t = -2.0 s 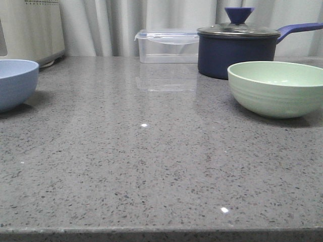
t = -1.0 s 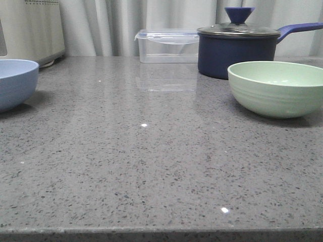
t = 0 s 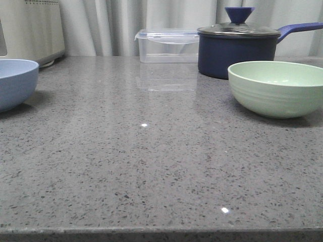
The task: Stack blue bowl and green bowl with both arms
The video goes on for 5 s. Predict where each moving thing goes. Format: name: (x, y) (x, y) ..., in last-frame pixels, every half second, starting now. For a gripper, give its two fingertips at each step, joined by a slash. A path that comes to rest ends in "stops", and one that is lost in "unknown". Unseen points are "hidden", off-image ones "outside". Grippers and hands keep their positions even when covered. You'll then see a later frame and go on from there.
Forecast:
green bowl: (278, 89) (278, 89) (278, 89) (278, 89) (277, 87) (276, 84) (260, 81) (180, 82) (161, 88) stops
robot's right gripper: outside outside outside outside (313, 71)/outside (321, 79)/outside (306, 64)/(308, 65) (208, 68)/(209, 69) (194, 77)/(201, 78) (202, 48)/(211, 49) (233, 54)/(239, 54)

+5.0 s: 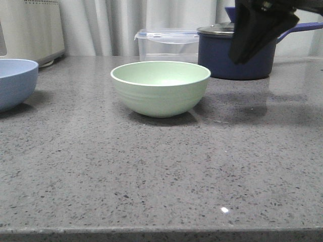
blue bowl: (14, 85) (14, 85) (14, 85) (14, 85) (14, 85) (14, 85) (13, 84) (12, 83) (36, 22) (120, 26) (148, 49)
robot's left gripper: outside outside outside outside outside outside outside outside outside outside (119, 12)/(121, 11)
robot's right gripper: (233, 54)/(239, 54) (218, 83)/(218, 83) (212, 88)/(212, 88) stops

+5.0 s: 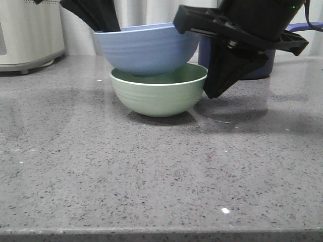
blue bowl: (148, 49) (152, 47) (157, 69) stops
robot's left gripper: (119, 12)/(121, 11) (123, 11)/(125, 10) (125, 9)/(134, 5) (122, 6)/outside outside outside outside outside outside outside outside
robot's right gripper: (210, 87)/(210, 87) (210, 87)/(210, 87) (210, 87)/(210, 87) (210, 87)/(210, 87) (216, 94)/(216, 94) (258, 66)/(258, 66) outside outside outside outside outside

